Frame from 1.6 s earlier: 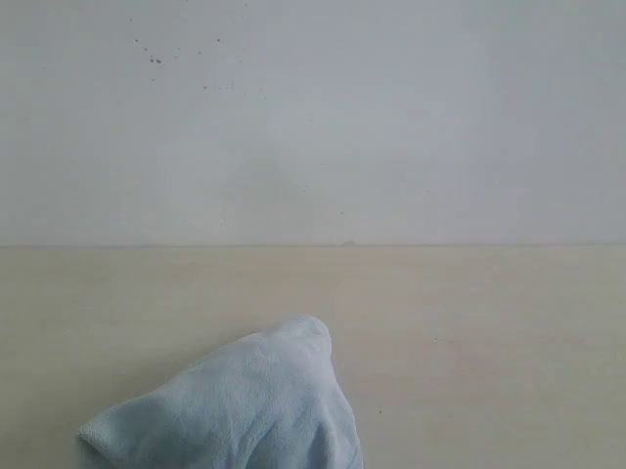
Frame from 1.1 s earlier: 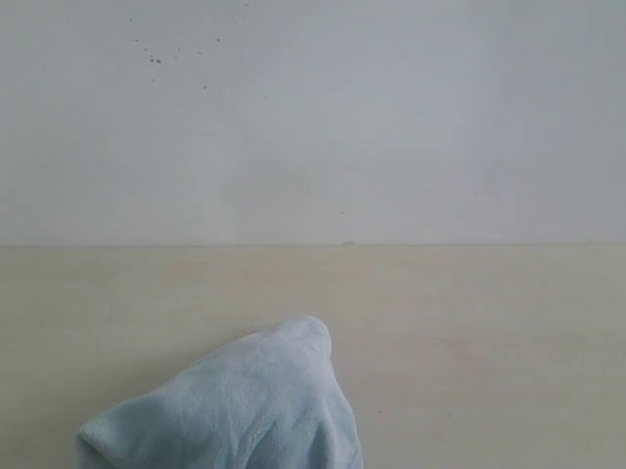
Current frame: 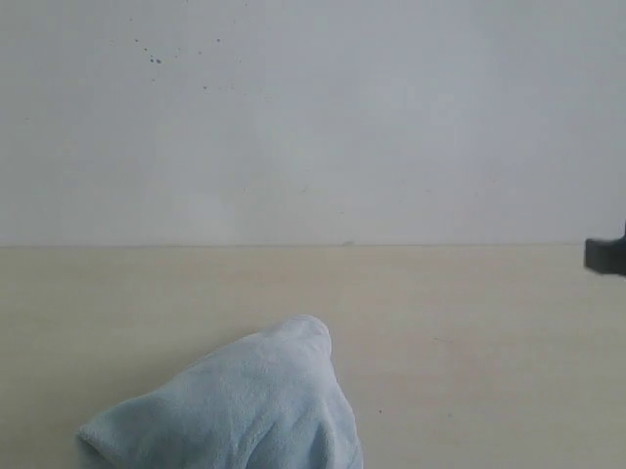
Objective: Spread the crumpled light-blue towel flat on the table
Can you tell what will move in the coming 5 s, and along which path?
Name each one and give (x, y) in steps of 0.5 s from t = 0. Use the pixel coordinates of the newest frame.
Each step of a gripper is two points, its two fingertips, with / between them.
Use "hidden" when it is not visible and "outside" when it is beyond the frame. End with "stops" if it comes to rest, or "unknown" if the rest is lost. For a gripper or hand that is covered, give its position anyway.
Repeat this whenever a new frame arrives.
light-blue towel: (245, 412) (245, 412) (245, 412) (245, 412) (245, 412) (244, 412) (240, 412) (298, 350) (318, 327) (298, 358) (297, 377)
robot's left gripper: outside outside outside outside outside outside outside (19, 320)/(23, 320) (170, 325)/(171, 327) (173, 309)/(174, 312) (154, 250)/(156, 251)
robot's right gripper: outside (422, 444)/(424, 442) (367, 454)/(412, 425) outside/(379, 436) (343, 454)/(359, 444) outside/(347, 457) outside (316, 279)/(317, 279) (344, 122)/(344, 122) (296, 327)/(297, 326) (194, 436)/(230, 404)

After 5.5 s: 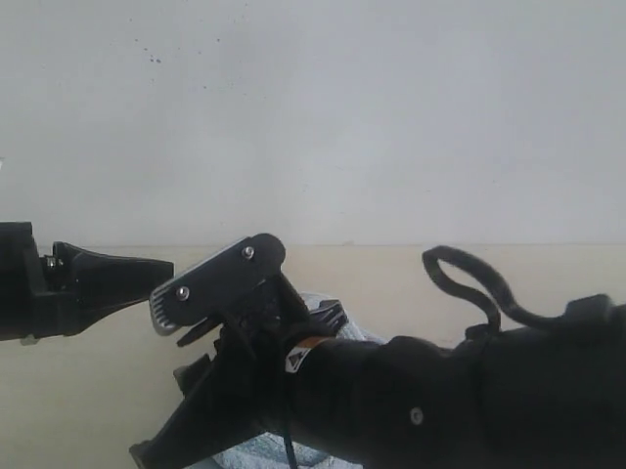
robot's left gripper: (162, 273)/(164, 274) (163, 273)/(165, 274) (240, 316)/(242, 320) (228, 301)/(231, 304) (301, 384)/(304, 387) (302, 414)/(305, 418) (275, 380)/(277, 384) (259, 360)/(261, 363) (249, 306)/(293, 368) (247, 345)/(290, 403) (239, 358)/(242, 362)
robot's right gripper: (180, 386)/(219, 357) (225, 348)/(296, 304) (368, 323)/(417, 321) (382, 366)/(422, 370) (375, 369)/(412, 371) (365, 359)/(401, 356) (361, 384)/(394, 384) (359, 345)/(363, 346) (307, 322)/(311, 323) (289, 297)/(293, 299) (277, 294)/(281, 296)

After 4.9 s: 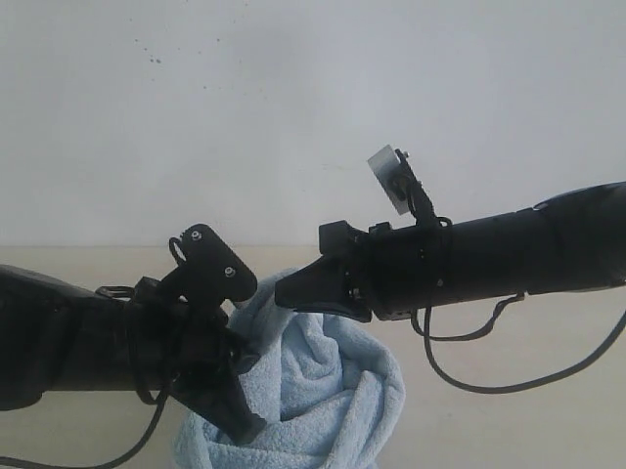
light-blue towel: (291, 387) (291, 387) (291, 387) (290, 385) (280, 374) (215, 363) (190, 354) (186, 354) (188, 354) (187, 342) (187, 330)
robot's left gripper: (240, 358)/(245, 364) (241, 324)/(266, 354) (269, 325)/(309, 375) (228, 324)/(271, 370) (232, 288)/(236, 291) (92, 182)/(97, 185) (91, 200)/(96, 202) (95, 196)/(100, 198) (99, 195)/(104, 198) (99, 195)/(104, 198) (104, 195)/(109, 198)
robot's right gripper: (279, 294)/(282, 296) (278, 294)/(281, 296) (281, 293)/(284, 295) (268, 295)/(271, 298) (270, 289)/(288, 303) (283, 322)/(323, 322) (257, 438)/(289, 392) (217, 451)/(251, 384) (226, 425)/(257, 357) (219, 438)/(250, 373) (250, 391)/(255, 382)

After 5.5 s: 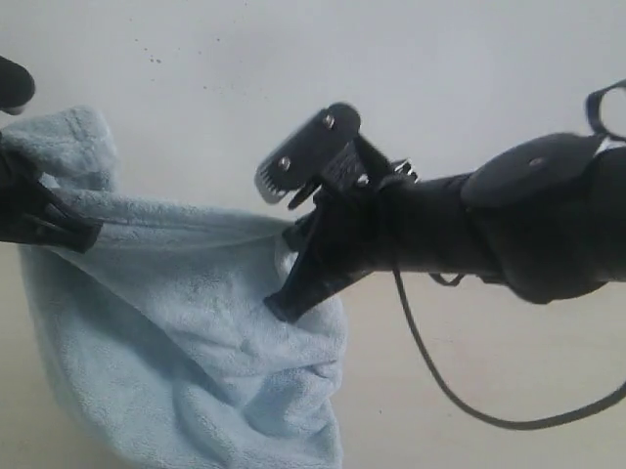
light-blue towel: (186, 318) (196, 358) (205, 399) (215, 440) (201, 445) (201, 443) (201, 441) (206, 430) (244, 387) (303, 399) (328, 417)
robot's left gripper: (26, 168)/(32, 171) outside outside outside outside outside outside outside outside (4, 342)/(8, 346) (24, 368)/(29, 373)
robot's right gripper: (291, 241)/(292, 239) (354, 292)/(355, 291) outside outside outside (225, 240)/(273, 227) (239, 365)/(281, 350) (277, 401)/(285, 397) (388, 250)/(392, 248) (562, 311)/(566, 308) (526, 338)/(563, 316)

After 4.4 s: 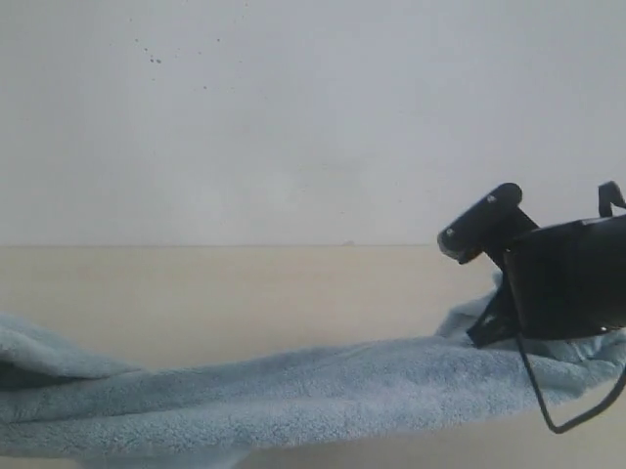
light-blue towel: (298, 395) (323, 414) (337, 425) stops
robot's left gripper: outside/(3, 342) (23, 367)/(27, 372) stops
robot's right gripper: (542, 293)/(546, 290) (527, 339)/(562, 316) (523, 275)/(565, 256) (552, 323)/(587, 297) outside (609, 265)/(610, 266) (582, 241)/(583, 241) (576, 389)/(576, 388) (516, 366)/(549, 346) (501, 398)/(538, 376) (525, 392)/(526, 392)

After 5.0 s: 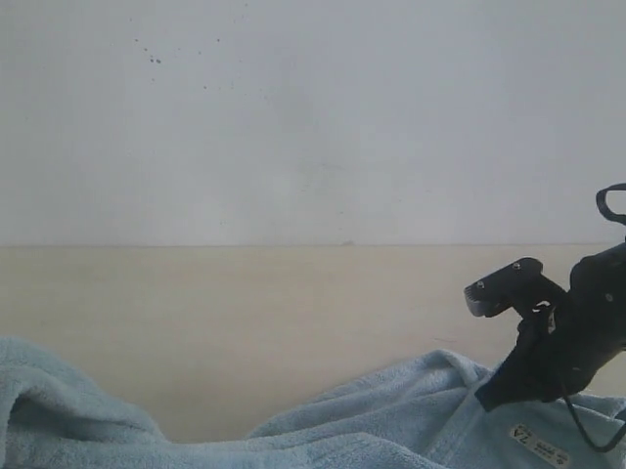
light-blue towel: (337, 425) (318, 430) (306, 431) (293, 433) (292, 435) (328, 442) (328, 442) (328, 442) (328, 443) (330, 443) (352, 439)
robot's left gripper: (24, 368)/(28, 373) outside outside outside outside/(32, 337) outside/(26, 329) stops
robot's right gripper: (525, 392)/(526, 392) (603, 427)/(604, 427) outside outside (498, 452)/(545, 435) outside outside outside outside outside (518, 465)/(523, 462)

